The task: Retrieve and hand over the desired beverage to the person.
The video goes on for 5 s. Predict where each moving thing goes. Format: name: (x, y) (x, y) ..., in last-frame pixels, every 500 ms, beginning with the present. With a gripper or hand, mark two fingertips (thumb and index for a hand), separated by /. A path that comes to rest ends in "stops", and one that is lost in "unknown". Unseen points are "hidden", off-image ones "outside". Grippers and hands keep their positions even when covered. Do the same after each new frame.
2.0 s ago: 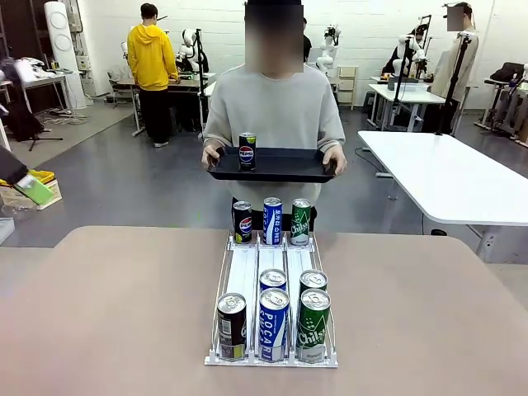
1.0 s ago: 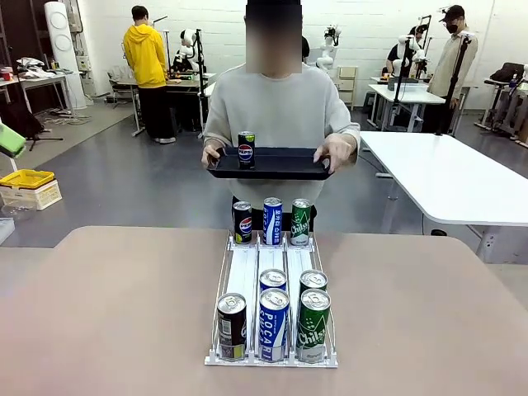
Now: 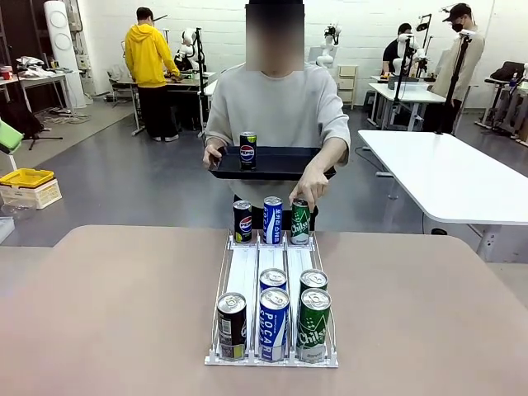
green Chilsung can: (300, 221) (302, 188) (304, 161) (307, 133) (307, 133) (302, 179) (300, 204) (300, 215) (300, 221) stops
hand on the right: (291, 201)/(311, 207) (293, 167)/(314, 172) (295, 138)/(317, 143) (297, 109)/(321, 113) (297, 109)/(321, 113) (292, 157)/(315, 161) (289, 181)/(313, 187) (288, 191)/(316, 199) (309, 167)/(329, 184) (324, 157)/(331, 169) (321, 156)/(327, 169)
robot's right gripper: outside outside outside outside outside outside outside outside outside outside (436, 231)/(388, 233)

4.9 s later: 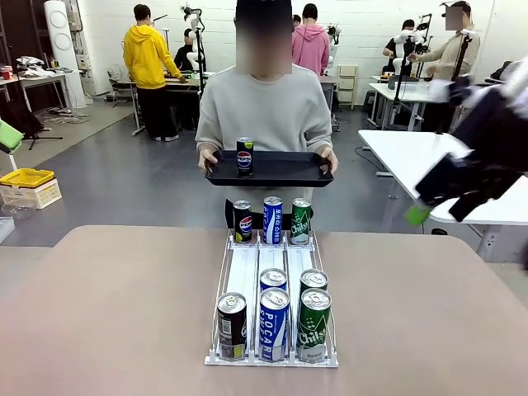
hand on the right: (321, 157)/(327, 169) (320, 153)/(326, 167) (324, 148)/(329, 163) (329, 145)/(333, 162) (328, 147)/(332, 163) outside outside outside outside outside outside
robot's right gripper: (451, 220)/(409, 223) (405, 255)/(350, 256) (402, 251)/(348, 251) (401, 252)/(347, 252) (371, 275)/(315, 278) (350, 282)/(298, 280) (341, 295)/(291, 292) (341, 299)/(291, 295) (341, 299)/(291, 295) (345, 301)/(295, 296) (347, 306)/(298, 302)

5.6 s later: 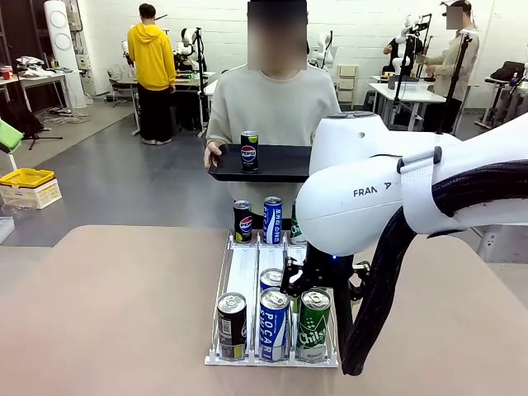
green Chilsung can: (314, 325) (314, 325) (314, 325) (314, 325) (314, 325) (316, 324) (317, 321) (328, 292) (344, 188) (334, 129) (327, 145)
green Chilsung can: (311, 304) (311, 304) (311, 304) (311, 304) (311, 304) (311, 304) (311, 305) (313, 322) stops
hand on the left: (221, 153)/(214, 163) (221, 153)/(215, 163) (221, 153)/(215, 163) (221, 153)/(215, 163) (221, 154)/(215, 163) (222, 154)/(216, 163) (222, 154)/(216, 163) (220, 154)/(215, 163) (217, 152)/(213, 163) (217, 148)/(214, 160) (220, 143)/(215, 157)
robot's right gripper: (345, 314)/(297, 310) (343, 309)/(295, 306) (343, 313)/(295, 310) (347, 317)/(299, 315) (330, 320)/(312, 319) (318, 319)/(318, 319) (333, 318)/(304, 318) (354, 293)/(317, 296) (373, 166)/(327, 163) (351, 120)/(318, 116) (342, 141)/(314, 137)

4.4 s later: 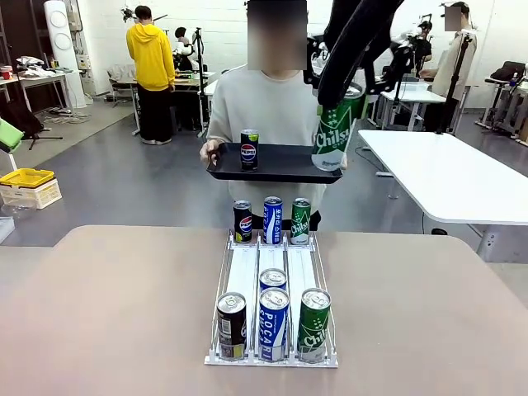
black serving tray: (274, 163) (276, 160) (276, 161) (269, 181) (266, 195) (267, 198) (268, 198) stops
black Pepsi can: (249, 150) (250, 147) (248, 148) (237, 167) (232, 182) (232, 186) (233, 185) (235, 185) stops
green Chilsung can: (336, 126) (329, 142) (326, 150) (326, 150) (326, 150) (326, 150) (325, 150) (324, 152) (318, 160) (310, 170) (307, 177)
hand on the left: (216, 148)/(214, 161) (219, 144)/(215, 157) (215, 143)/(210, 158) (195, 161)/(195, 177) (183, 175)/(187, 192) (181, 179)/(186, 196) (182, 178)/(187, 195) (184, 178)/(189, 195) (187, 179)/(192, 196) stops
hand on the right: (337, 153)/(341, 166) (340, 148)/(341, 162) (344, 147)/(345, 163) (344, 161)/(346, 183) (344, 172)/(347, 195) (344, 174)/(348, 197) (345, 174)/(349, 197) (347, 176)/(352, 198) stops
robot's right gripper: (357, 118)/(322, 114) (342, 141)/(314, 137) (341, 142)/(313, 138) (341, 142)/(314, 138) (341, 142)/(314, 138) (341, 142)/(313, 138) (341, 142)/(313, 138) (339, 144)/(312, 140) (334, 152)/(308, 150) (323, 161)/(298, 160) (320, 168)/(296, 167)

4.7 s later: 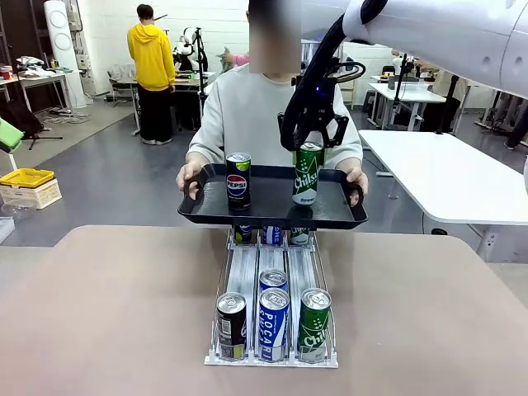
black serving tray: (272, 197) (271, 198) (270, 199) (270, 199) (270, 193) (274, 176) (290, 163) (313, 156) (345, 152) (374, 150) (399, 155)
black Pepsi can: (238, 181) (238, 183) (237, 185) (237, 186) (237, 179) (243, 163) (268, 150) (305, 144) (348, 142) (384, 143) (414, 149)
green Chilsung can: (308, 174) (307, 179) (306, 184) (306, 186) (305, 180) (306, 162) (324, 148) (352, 139) (380, 133) (395, 131) (411, 136)
hand on the left: (188, 176)/(194, 192) (188, 177)/(194, 193) (188, 178)/(194, 195) (188, 178)/(193, 195) (189, 172)/(195, 188) (197, 158)/(201, 173) (223, 150)/(225, 163) (260, 149)/(259, 159) (308, 151)/(309, 159) (360, 157)/(367, 164) (404, 166)/(408, 172)
hand on the right: (350, 177)/(355, 198) (348, 180)/(353, 200) (346, 182)/(352, 201) (344, 182)/(350, 201) (343, 177)/(349, 195) (341, 161)/(348, 178) (350, 148)/(355, 162) (366, 138)/(369, 149) (358, 129)/(372, 133) (370, 128)/(379, 132) (387, 134)/(388, 139)
robot's right gripper: (321, 165)/(296, 164) (321, 172)/(297, 172) (325, 171)/(295, 171) (328, 168)/(288, 168) (329, 148)/(289, 147) (362, 102)/(316, 97) (410, 179)/(367, 174) (416, 198)/(373, 193) (420, 194)/(378, 190) (477, 189)/(451, 193) (524, 188)/(504, 183)

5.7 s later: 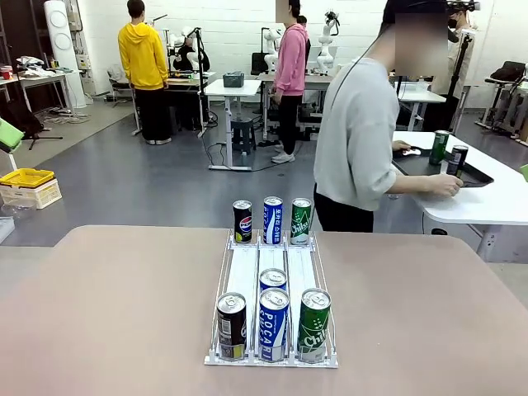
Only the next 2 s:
black serving tray: (441, 168) (461, 179) (463, 183) stops
black Pepsi can: (456, 163) (476, 177) (479, 180) stops
green Chilsung can: (439, 148) (459, 160) (461, 164) stops
hand on the left: (462, 181)/(459, 189) (483, 195)/(490, 203) (484, 199)/(490, 208) stops
hand on the right: (410, 147)/(407, 152) (430, 157)/(425, 161) (432, 161)/(428, 165) stops

